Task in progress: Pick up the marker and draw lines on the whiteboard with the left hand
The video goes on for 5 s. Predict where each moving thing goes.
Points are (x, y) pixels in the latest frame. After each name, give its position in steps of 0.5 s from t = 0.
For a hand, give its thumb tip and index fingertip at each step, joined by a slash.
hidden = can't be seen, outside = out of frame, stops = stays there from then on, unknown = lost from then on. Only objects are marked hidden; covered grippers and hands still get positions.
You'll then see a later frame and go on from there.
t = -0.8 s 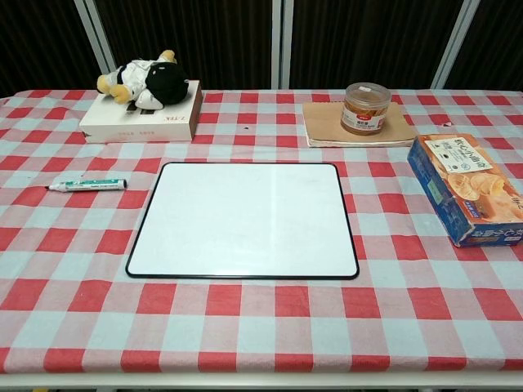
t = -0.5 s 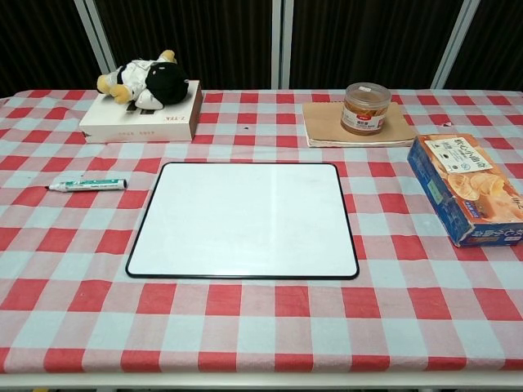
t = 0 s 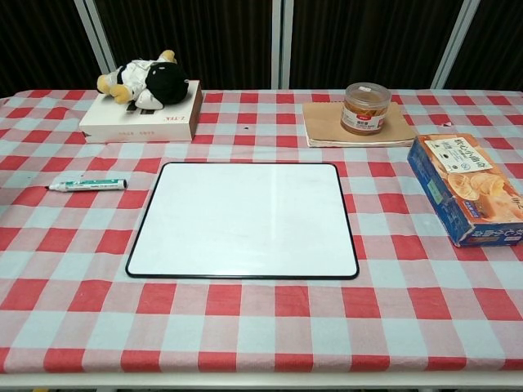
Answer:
white and green marker: (87, 185) (87, 185) (87, 185) (87, 185) (91, 184) (124, 175) (181, 165) (195, 180) (217, 190) (208, 192) (204, 195)
left robot hand: outside (71, 185)/(84, 157) (85, 190)/(94, 167) (99, 194)/(103, 177) (108, 190)/(110, 176) (142, 176)/(139, 165) (194, 160)/(187, 153) (206, 179)/(200, 170) (230, 189)/(226, 180) (221, 192)/(216, 182) (217, 195)/(212, 185)

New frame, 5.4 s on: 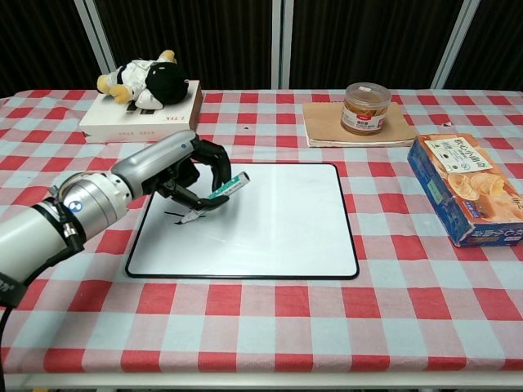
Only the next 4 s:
white and green marker: (215, 198) (246, 191) (225, 187) (197, 205) (228, 210) (247, 190) (180, 158) (82, 168) (87, 165)
left robot hand: (229, 198)/(223, 189) (260, 191)/(254, 182) (238, 187)/(233, 177) (211, 204)/(205, 195) (243, 210)/(238, 201) (262, 191)/(257, 181) (193, 159)/(192, 149) (82, 158)/(90, 141) (48, 122)/(59, 75)

